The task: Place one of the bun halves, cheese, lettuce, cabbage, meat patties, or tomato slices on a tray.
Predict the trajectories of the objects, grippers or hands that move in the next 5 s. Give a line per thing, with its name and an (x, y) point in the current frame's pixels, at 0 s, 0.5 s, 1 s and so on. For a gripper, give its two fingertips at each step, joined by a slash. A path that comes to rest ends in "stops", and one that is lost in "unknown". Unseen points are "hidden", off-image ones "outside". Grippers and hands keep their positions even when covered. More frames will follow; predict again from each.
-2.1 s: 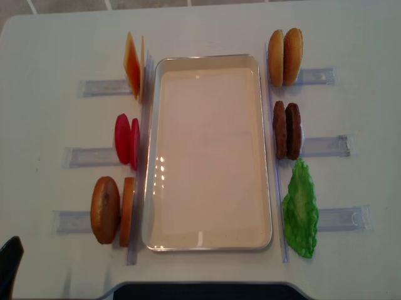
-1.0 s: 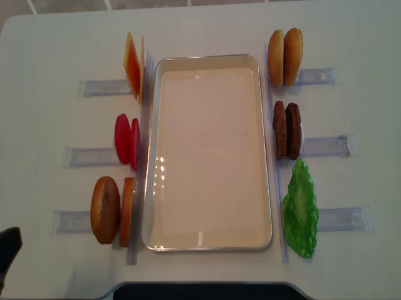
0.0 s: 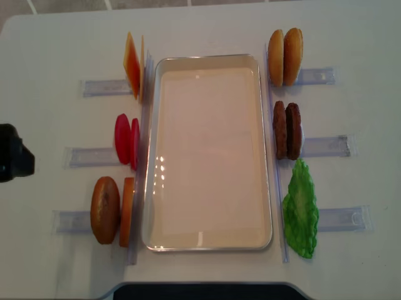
black robot gripper: (33, 166)/(0, 163) (48, 167)/(1, 167) (92, 182)/(45, 184) (110, 189)/(65, 190) (128, 196)/(84, 196) (143, 203)/(101, 201) (146, 208)/(105, 206) (147, 214)/(108, 211) (143, 216)/(112, 213) (133, 215)/(119, 213) (131, 214)/(120, 213)

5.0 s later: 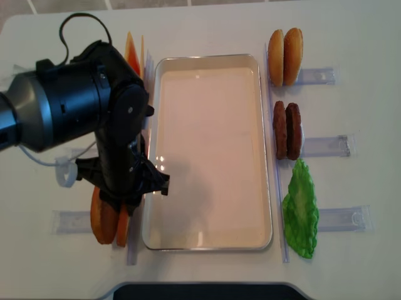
toasted bun half: (125, 211) (126, 205) (146, 189) (181, 177) (206, 181) (212, 188) (214, 189) (214, 190) (208, 193) (204, 196) (204, 196)
black robot gripper: (131, 214)/(120, 212) (130, 208)/(116, 206) (147, 191)/(134, 191) (180, 178)/(167, 181) (204, 181)/(192, 184) (210, 187)/(198, 191) (212, 189)/(200, 193) (211, 190)/(198, 194) (204, 192)/(182, 200) (196, 190)/(165, 198) (156, 186)/(119, 184)

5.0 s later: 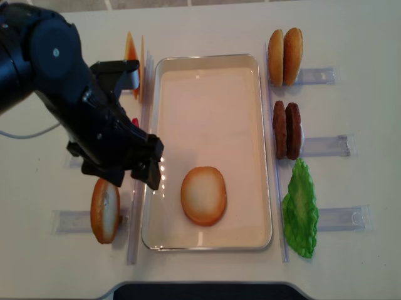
black robot gripper: (156, 186)/(119, 184) (137, 177)/(98, 172) (74, 141)/(32, 143) (42, 150)/(6, 151) (28, 196)/(0, 194) (22, 244)/(0, 241) (23, 255)/(0, 251) (26, 246)/(0, 242) (24, 244)/(0, 241) (19, 243)/(0, 240) (13, 241)/(0, 238)

